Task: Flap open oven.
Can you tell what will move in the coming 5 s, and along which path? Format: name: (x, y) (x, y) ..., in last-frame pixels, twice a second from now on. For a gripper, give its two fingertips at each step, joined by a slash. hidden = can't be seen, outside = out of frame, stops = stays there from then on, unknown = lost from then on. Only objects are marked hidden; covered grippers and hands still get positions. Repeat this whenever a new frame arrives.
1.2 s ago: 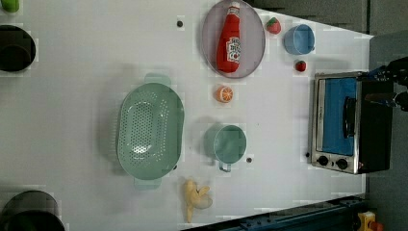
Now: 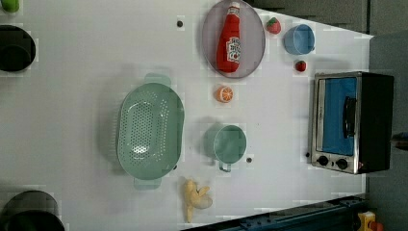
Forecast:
blue oven door with black handle: (339, 117) (339, 117) (339, 117) (339, 117) (339, 117) (339, 117) (339, 117) (337, 117) (332, 116) (322, 116) (311, 115)
robot gripper: (391, 137)/(395, 145) (374, 136)/(378, 141) (370, 119)/(373, 123) (363, 118)/(365, 122) (356, 119)/(357, 122) (350, 119)/(351, 122) (348, 117)/(349, 121) (344, 115)/(344, 119) (333, 114)/(334, 117) (313, 114)/(314, 118) (293, 114)/(294, 118)

